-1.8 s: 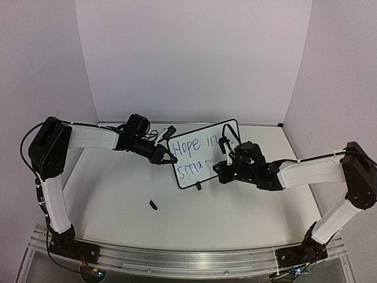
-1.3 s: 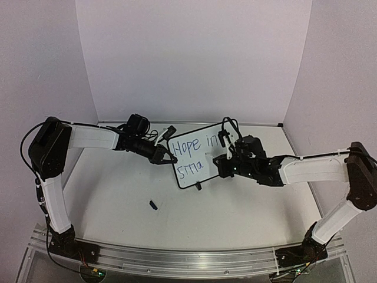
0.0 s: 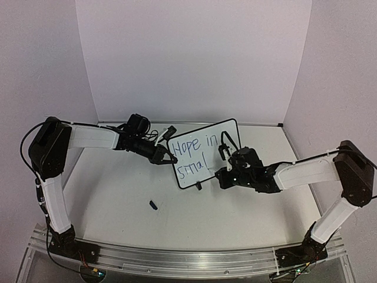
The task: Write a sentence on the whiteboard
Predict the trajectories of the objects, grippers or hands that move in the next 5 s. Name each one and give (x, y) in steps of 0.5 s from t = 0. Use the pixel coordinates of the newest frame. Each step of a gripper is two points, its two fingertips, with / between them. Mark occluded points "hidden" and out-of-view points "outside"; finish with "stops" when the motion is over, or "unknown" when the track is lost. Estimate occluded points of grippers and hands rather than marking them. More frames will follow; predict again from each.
white marker pen: (217, 174) (217, 161) (215, 160) (217, 164) (221, 162) (228, 160) (228, 162) (225, 161) (225, 163) stops
right gripper: (215, 175)/(217, 172) (215, 162)/(216, 159) (213, 161)/(214, 158) (215, 165)/(217, 162) (219, 164)/(221, 161) (226, 162)/(227, 159) (225, 163)/(227, 160) (223, 162)/(225, 159) (222, 164)/(224, 161) stops

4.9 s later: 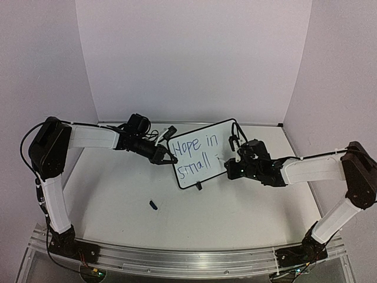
white marker pen: (226, 164) (226, 166) (229, 163) (227, 163) (228, 162) (229, 159) (228, 159) (227, 160) (230, 165) (233, 163) (234, 160)
right gripper: (224, 165)/(226, 162) (224, 168)/(225, 165) (227, 164)/(228, 161) (225, 164)/(226, 161) (225, 163)/(227, 160) (227, 160)/(229, 157) (226, 160)/(228, 157) (226, 161)/(227, 158) (228, 166)/(230, 163) (231, 164)/(232, 161) (232, 162)/(234, 159)

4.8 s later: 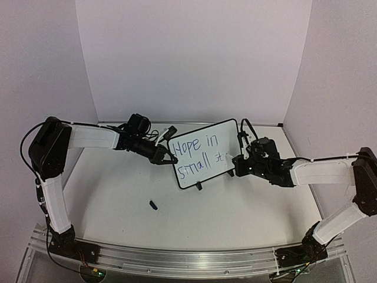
white marker pen: (234, 160) (233, 161) (230, 161) (232, 160) (232, 161) (231, 162) (231, 161) (233, 159) (234, 156) (234, 158) (237, 167)

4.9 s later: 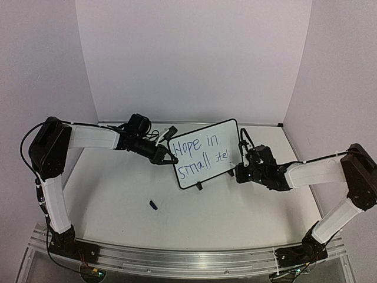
white marker pen: (237, 168) (236, 160) (234, 155) (235, 155) (236, 155) (237, 154) (238, 154) (240, 155) (239, 154) (237, 157) (237, 157)
right gripper: (235, 169)/(237, 166) (234, 161)/(236, 158) (232, 155)/(233, 152) (232, 156)/(234, 153) (234, 155)/(235, 153) (235, 155)/(237, 152) (236, 155)/(238, 152) (238, 156)/(239, 153) (236, 155)/(238, 152) (235, 157)/(236, 154) (235, 158)/(237, 155)

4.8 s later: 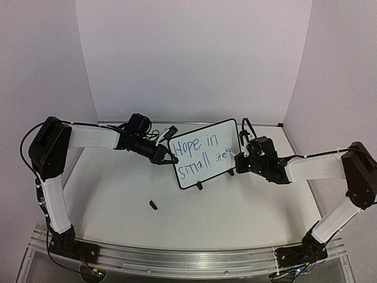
white marker pen: (237, 157) (238, 157) (239, 158) (241, 156) (243, 155) (242, 158) (241, 160) (247, 158) (259, 152) (264, 149) (266, 149)
right gripper: (234, 158)/(236, 155) (236, 158)/(238, 155) (237, 158)/(239, 155) (239, 157)/(240, 154) (242, 156)/(243, 153) (240, 159)/(242, 156) (239, 160)/(241, 157) (245, 158)/(246, 156) (256, 154)/(258, 151) (262, 151)/(264, 148) (263, 150)/(266, 147)

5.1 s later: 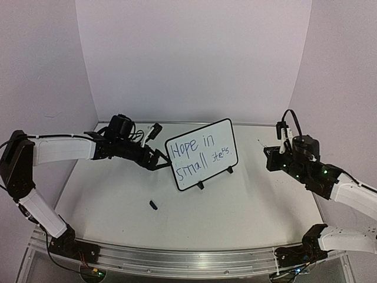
white marker pen: (266, 149) (264, 150) (261, 152) (258, 154) (254, 156) (254, 156) (255, 157) stops
left gripper: (171, 165)/(170, 159) (163, 178)/(162, 174) (163, 190)/(162, 186) (164, 202)/(162, 197) (164, 213)/(163, 208) (167, 212)/(164, 207) (169, 215)/(165, 209) (165, 221)/(163, 214) (162, 222)/(163, 215) (158, 223)/(164, 215) (156, 224)/(167, 216)
right gripper: (263, 150)/(266, 147) (262, 152)/(264, 149) (258, 154)/(261, 151) (255, 156)/(257, 153) (252, 159)/(254, 155) (252, 159)/(254, 156) (252, 160)/(254, 156) stops

